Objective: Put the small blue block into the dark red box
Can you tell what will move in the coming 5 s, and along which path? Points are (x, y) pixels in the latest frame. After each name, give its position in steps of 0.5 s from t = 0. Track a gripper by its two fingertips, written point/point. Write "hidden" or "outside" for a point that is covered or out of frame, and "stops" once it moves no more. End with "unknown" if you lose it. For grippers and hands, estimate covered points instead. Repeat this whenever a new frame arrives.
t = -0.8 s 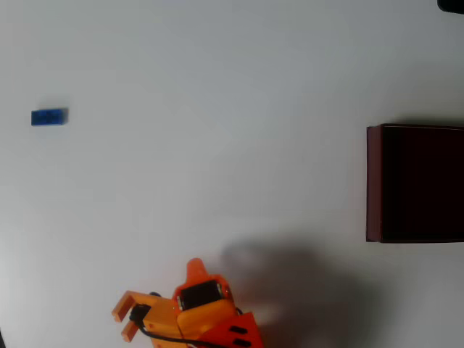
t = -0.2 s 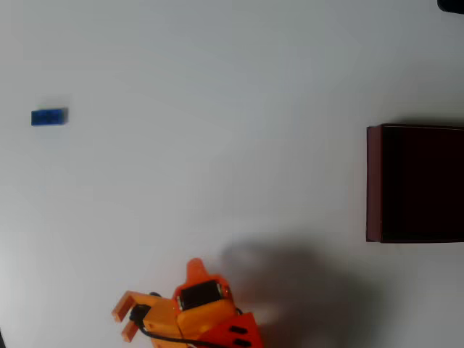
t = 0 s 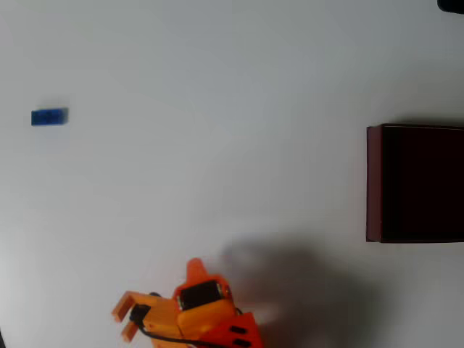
gripper: (198, 271)/(198, 271) (153, 265)/(153, 255) (94, 224)/(95, 215) (41, 183)/(40, 166) (17, 157)/(15, 137) (19, 127)/(16, 103) (37, 122)/(36, 97) (44, 121)/(43, 97) (46, 128)/(46, 104) (57, 130)/(58, 116) (76, 137)/(77, 128)

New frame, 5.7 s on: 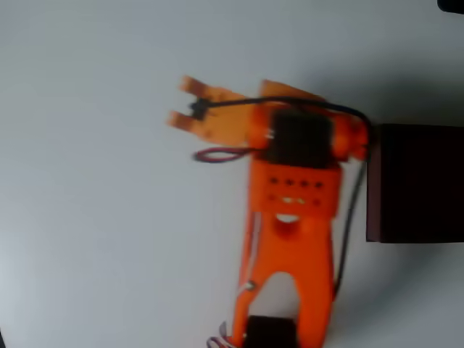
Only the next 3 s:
gripper: (270, 145)/(274, 135) (401, 180)/(407, 172) (428, 199)/(439, 188) (388, 197)/(389, 195) (228, 232)/(228, 232) (191, 263)/(191, 263) (199, 268)/(199, 268)

